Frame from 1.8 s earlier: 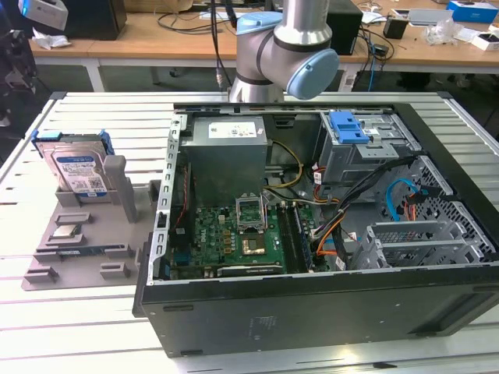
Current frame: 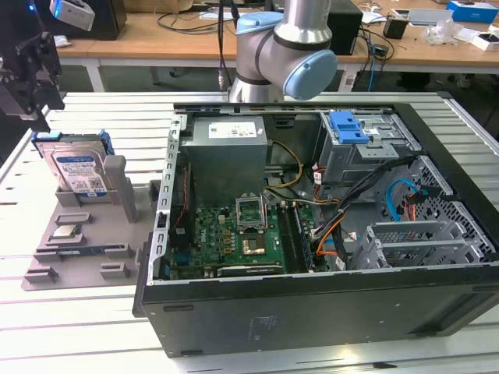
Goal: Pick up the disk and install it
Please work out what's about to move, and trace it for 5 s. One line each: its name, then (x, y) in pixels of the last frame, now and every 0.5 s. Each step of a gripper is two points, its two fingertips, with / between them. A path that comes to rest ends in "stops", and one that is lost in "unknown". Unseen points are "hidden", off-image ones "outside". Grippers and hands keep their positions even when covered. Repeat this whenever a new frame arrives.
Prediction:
black robot gripper: (42, 131)/(57, 108) (45, 137)/(60, 114) (46, 140)/(61, 117) (47, 142)/(62, 119) (48, 143)/(63, 121) (50, 147)/(64, 124) (51, 149)/(66, 126) (53, 151)/(66, 129) (55, 153)/(68, 131) (57, 155)/(69, 133) (57, 158)/(70, 136)

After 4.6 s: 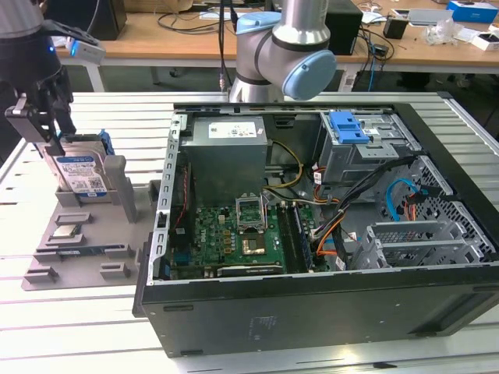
black robot gripper: (57, 156)/(69, 133) (58, 158)/(70, 136) (58, 160)/(70, 139) (59, 163)/(70, 142) (60, 164)/(70, 144) (61, 165)/(71, 145) (63, 165)/(73, 146) (61, 166)/(70, 147) (58, 166)/(67, 147) (56, 167)/(65, 148) (55, 166)/(63, 149)

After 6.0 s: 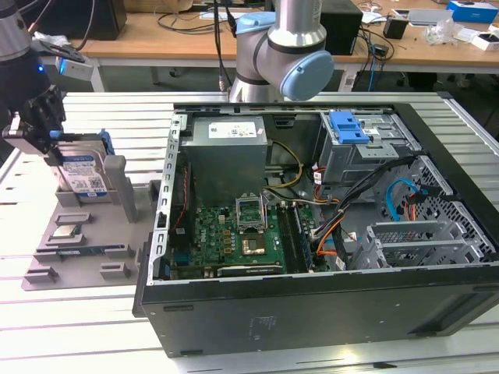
black robot gripper: (55, 165)/(62, 151) (55, 164)/(61, 153) (55, 164)/(61, 153) (55, 166)/(61, 151) (58, 166)/(65, 151) (63, 166)/(69, 153) (65, 165)/(69, 155) stops

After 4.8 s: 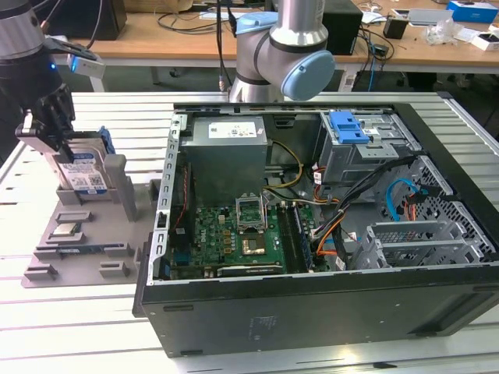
hard disk in blue caddy: (79, 164) (77, 161) (76, 159) (74, 153) (71, 144) (67, 134) (64, 127) (61, 119) (57, 109) (53, 99) (49, 89)
black robot gripper: (65, 163)/(69, 153) (63, 160)/(67, 150) (62, 157)/(66, 148) (59, 150)/(63, 141) (54, 140)/(58, 131) (49, 129)/(53, 120) (44, 120)/(49, 111) (40, 112)/(45, 103) (35, 101)/(40, 93) (29, 90)/(34, 82) (23, 79)/(29, 72)

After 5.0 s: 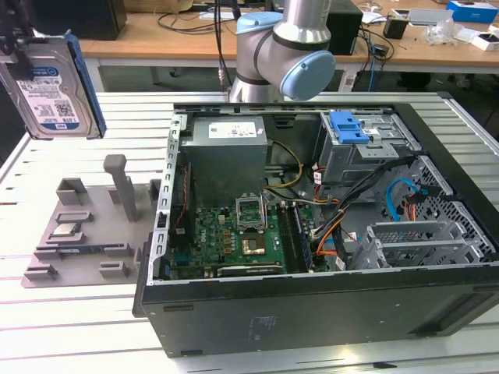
hard disk in blue caddy: (49, 89) (44, 78) (39, 67) (35, 56) (30, 44) (27, 36) (25, 28) (23, 20) (20, 13) (17, 8) (16, 6)

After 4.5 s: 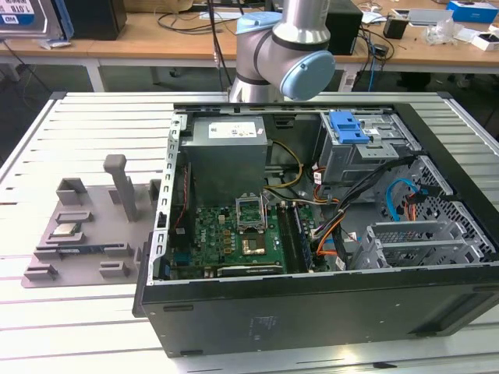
hard disk in blue caddy: (17, 8) (16, 6) (17, 5) (19, 5) (39, 5) (59, 6) (80, 6) (98, 7) (117, 7) (136, 8) (155, 10)

